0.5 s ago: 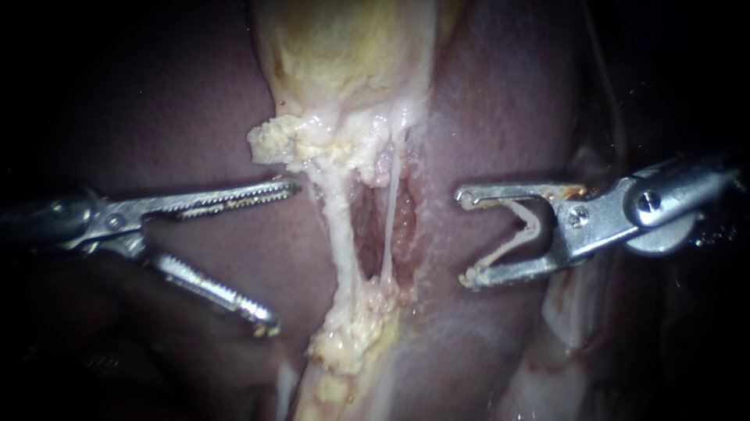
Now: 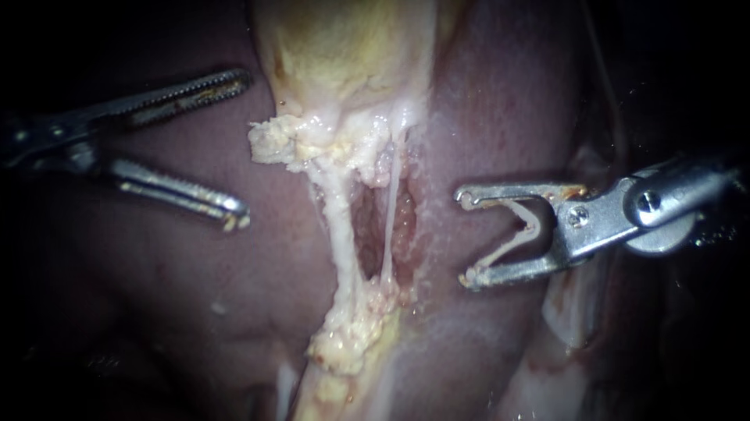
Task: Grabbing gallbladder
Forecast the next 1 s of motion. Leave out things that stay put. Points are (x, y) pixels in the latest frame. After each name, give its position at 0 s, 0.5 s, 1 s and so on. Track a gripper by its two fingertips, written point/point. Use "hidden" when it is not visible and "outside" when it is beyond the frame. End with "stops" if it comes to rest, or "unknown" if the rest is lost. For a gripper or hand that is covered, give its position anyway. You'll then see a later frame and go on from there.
yellowish gallbladder: (346, 72) (362, 70) (348, 68)
left gripper: (250, 78)/(246, 221) (304, 99)/(325, 172) (288, 105)/(294, 133)

